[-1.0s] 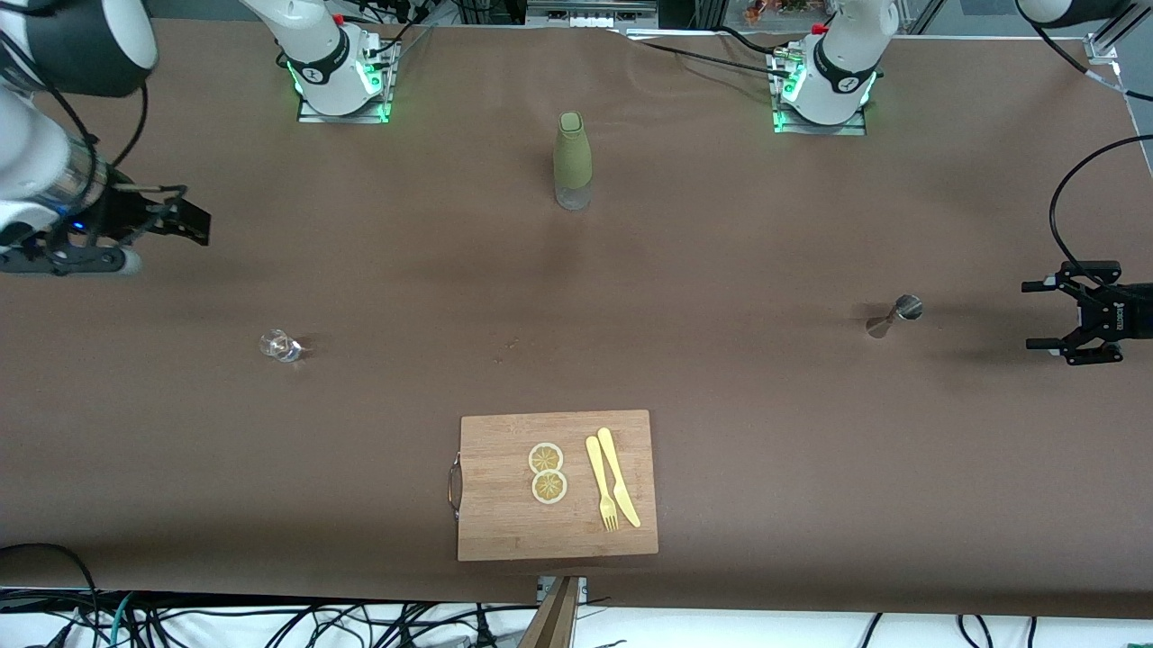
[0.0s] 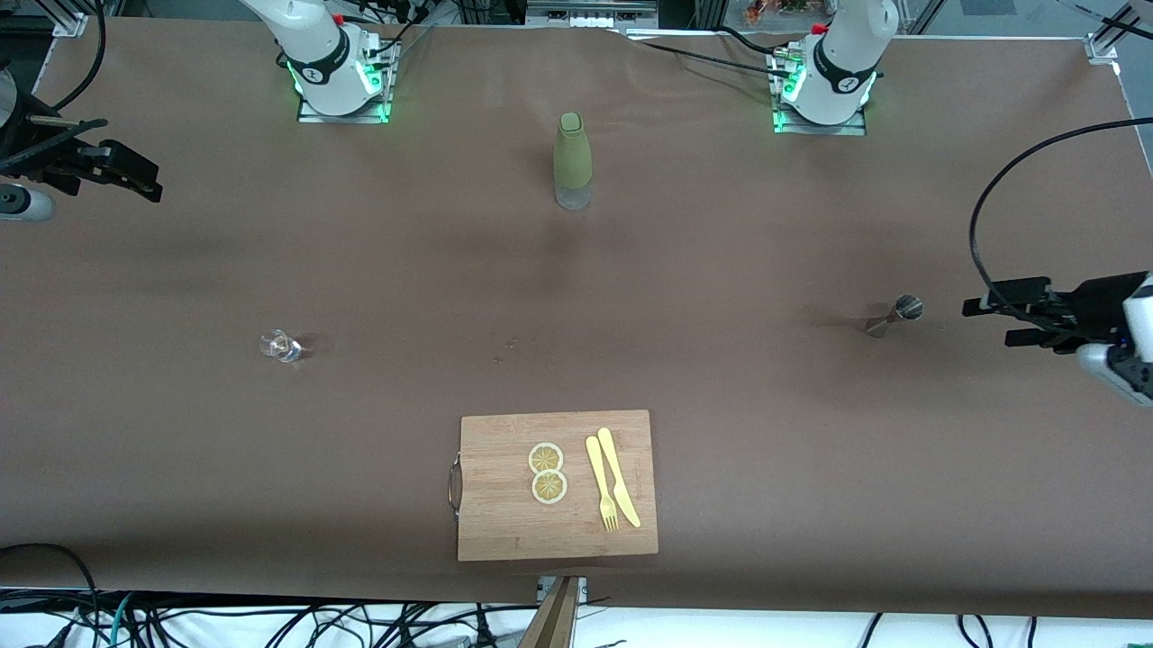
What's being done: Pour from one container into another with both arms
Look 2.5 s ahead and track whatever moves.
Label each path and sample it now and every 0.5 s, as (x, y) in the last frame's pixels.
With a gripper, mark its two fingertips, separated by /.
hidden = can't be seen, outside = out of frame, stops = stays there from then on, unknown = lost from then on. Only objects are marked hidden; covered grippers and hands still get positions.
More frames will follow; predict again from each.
robot's left gripper: (966, 309)/(1005, 337) (951, 304)/(1006, 323) (964, 270)/(1031, 276) (968, 240)/(1037, 243) (964, 239)/(1033, 241) (985, 235)/(1057, 240)

